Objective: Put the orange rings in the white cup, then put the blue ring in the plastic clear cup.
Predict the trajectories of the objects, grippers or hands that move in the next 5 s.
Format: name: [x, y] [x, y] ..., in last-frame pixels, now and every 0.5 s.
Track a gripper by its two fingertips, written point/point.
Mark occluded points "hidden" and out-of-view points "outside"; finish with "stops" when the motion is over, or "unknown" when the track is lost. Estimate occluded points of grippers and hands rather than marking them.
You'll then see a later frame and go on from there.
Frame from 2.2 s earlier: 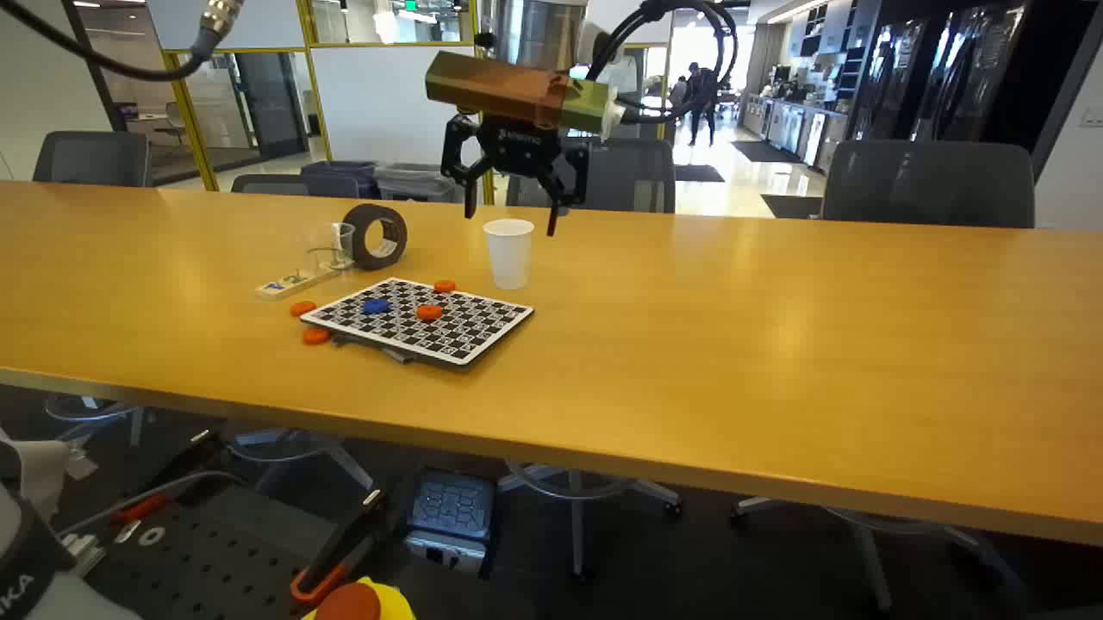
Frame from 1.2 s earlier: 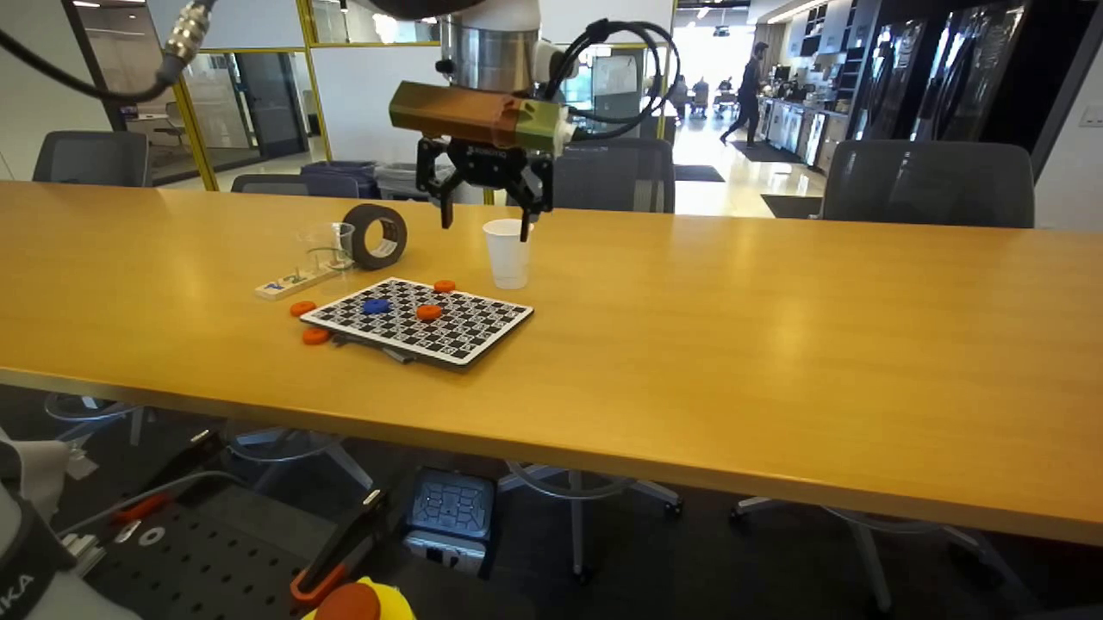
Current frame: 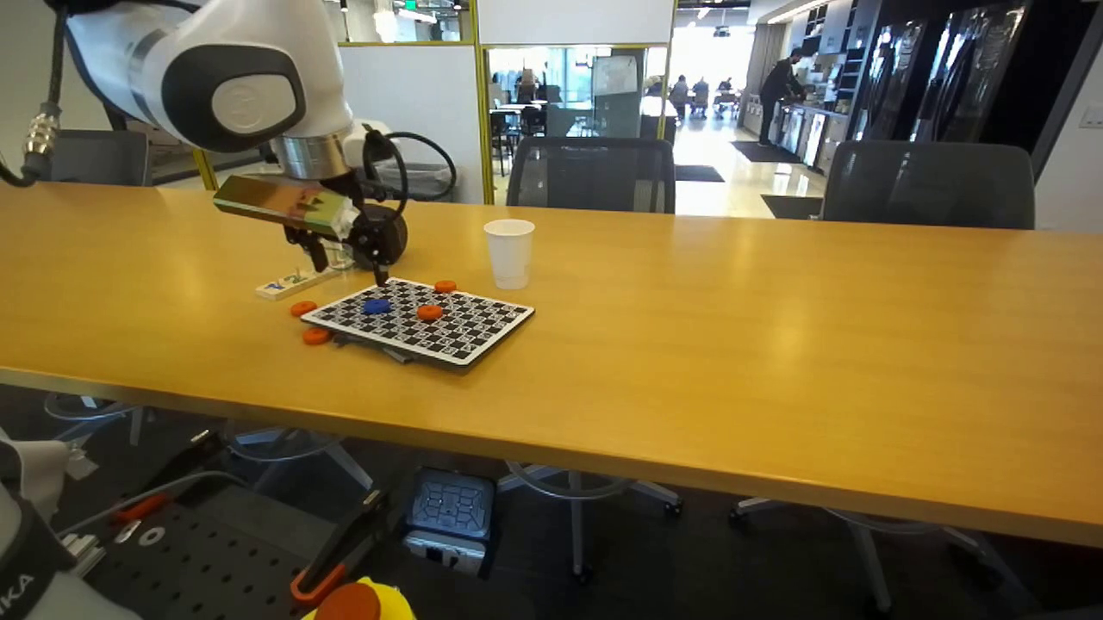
gripper: [380, 281]/[324, 269] [354, 309]/[303, 294] [342, 313]/[293, 298] [337, 316]/[287, 302] [341, 314]/[293, 300] [334, 315]/[286, 300] [328, 318]/[280, 303] [323, 329]/[277, 313] [325, 337]/[283, 319] [325, 340]/[286, 322] [330, 340]/[291, 322]

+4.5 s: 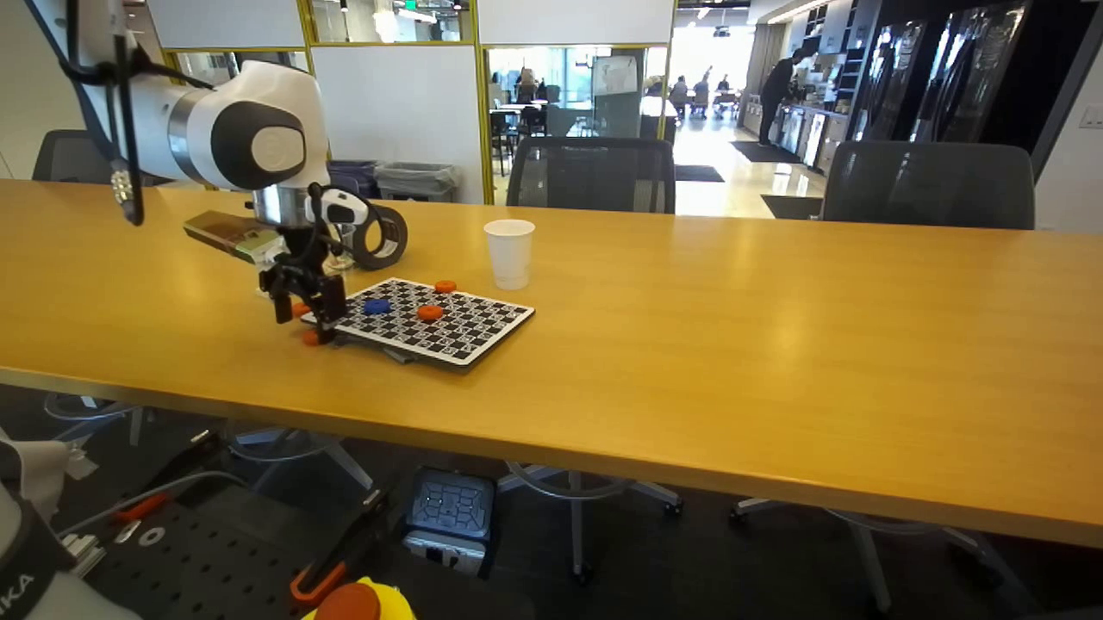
orange ring: [315, 336] [315, 336] [315, 336] [312, 336] [308, 339] [303, 341] [352, 302] [446, 234] [501, 218] [515, 217] [512, 215]
gripper: [325, 340]/[286, 322] [330, 340]/[291, 322] [330, 341]/[293, 324] [322, 342]/[304, 333] [320, 343]/[302, 335] [307, 351]/[290, 343] [358, 307]/[339, 304] [460, 233]/[441, 232] [515, 222]/[496, 220] [531, 224]/[511, 221] [521, 221]/[501, 218]

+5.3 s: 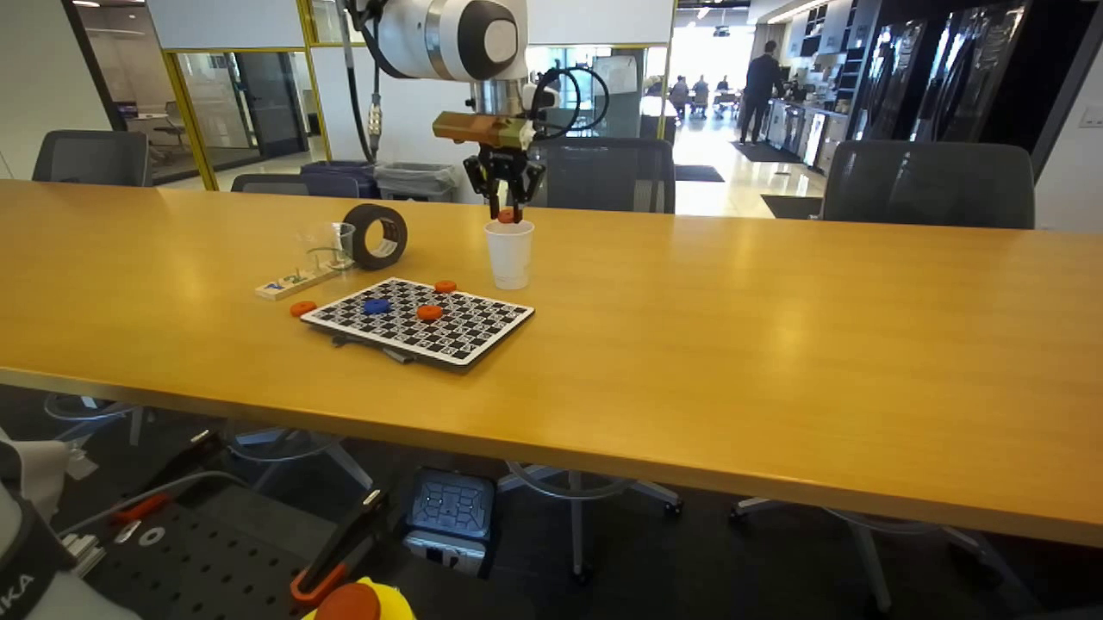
gripper: [517, 222]/[497, 219] [524, 222]/[486, 216] [500, 229]/[454, 221] [448, 246]/[402, 238] [442, 255]/[398, 246] [455, 273]/[414, 263] [463, 280]/[423, 270] [466, 284]/[427, 273] [466, 284]/[427, 274] [467, 288]/[428, 278] [463, 293]/[434, 285]

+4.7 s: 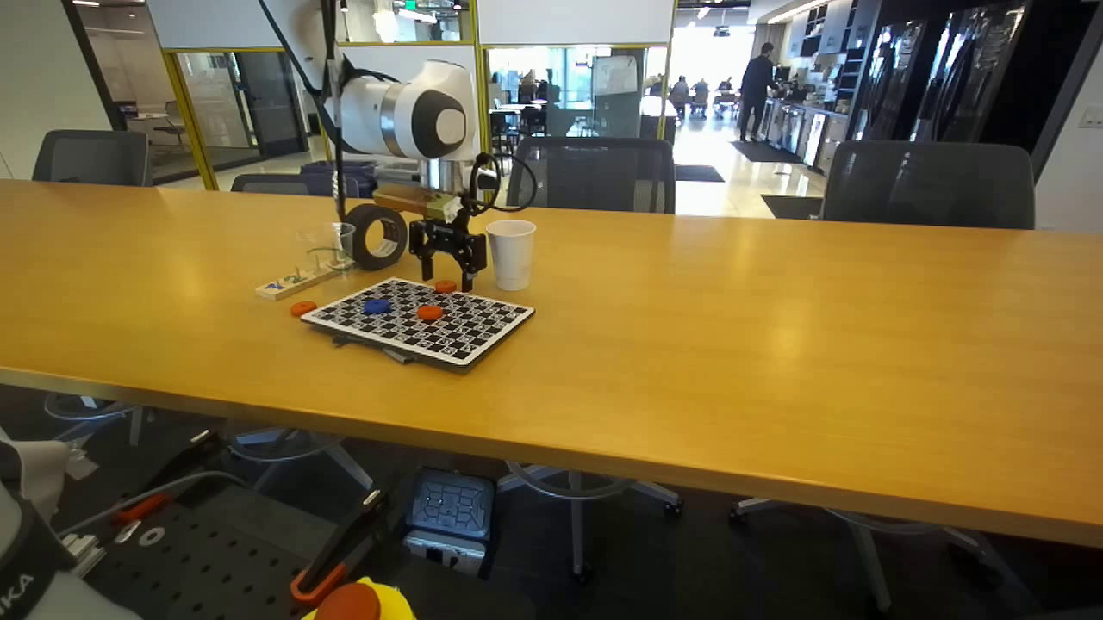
orange ring: [445, 286] [446, 286] [446, 281] [450, 234] [469, 225] [490, 219] [510, 214] hidden hidden hidden hidden
gripper: [466, 291]/[429, 281] [460, 292]/[441, 287] [459, 285]/[442, 281] [463, 240]/[445, 236] [478, 211]/[459, 208] [510, 214]/[491, 210] [522, 217]/[504, 214] [532, 218]/[494, 210] [519, 226]/[477, 219] [475, 259]/[432, 250] [458, 293]/[416, 282]

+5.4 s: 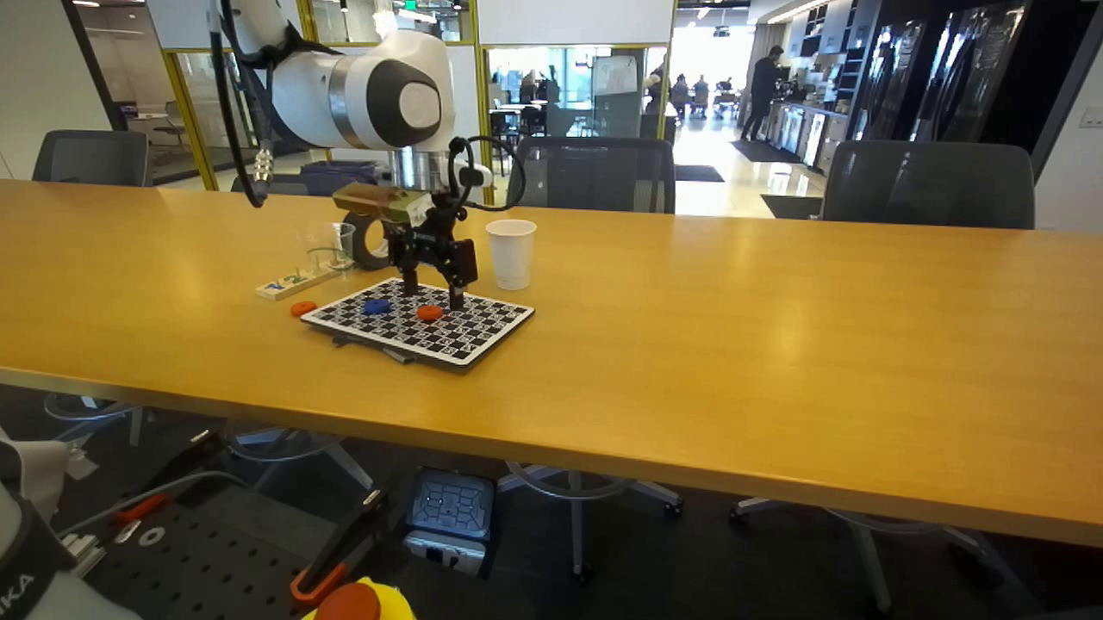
orange ring: [429, 313] [429, 313] [429, 313] [431, 313] [445, 300] [480, 255] [501, 220] [508, 212] hidden hidden hidden
gripper: [455, 308]/[413, 296] [456, 315]/[415, 303] [454, 317]/[413, 304] [446, 319]/[424, 312] [452, 310]/[434, 304] [493, 259]/[475, 253] [515, 221]/[495, 217] [520, 215]/[500, 211] [527, 222]/[497, 215] [523, 224]/[478, 214] [474, 251]/[428, 242]

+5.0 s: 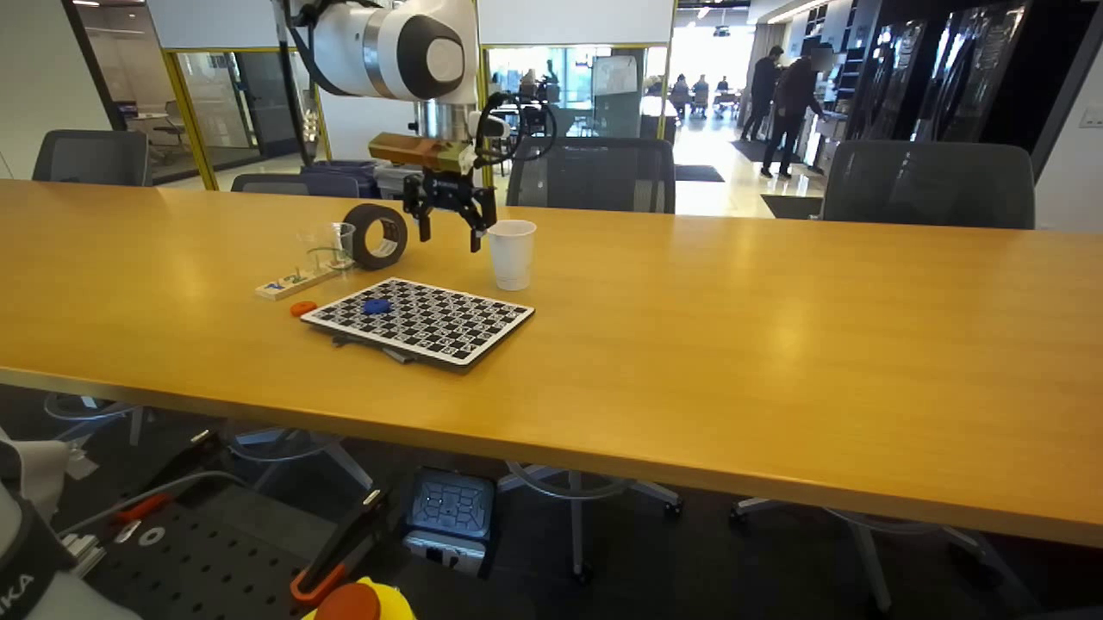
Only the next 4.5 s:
blue ring: [376, 307] [376, 307] [376, 307] [376, 307] [376, 307] [376, 307] [377, 307] [379, 307] [380, 286] [369, 248]
gripper: [474, 251]/[428, 242] [432, 287]/[385, 277] [411, 303]/[364, 293] [406, 307]/[358, 298] [408, 308]/[360, 300] [408, 310]/[360, 303] [406, 309]/[359, 302] [395, 310]/[373, 307] [395, 295]/[373, 293] [387, 246]/[363, 246]

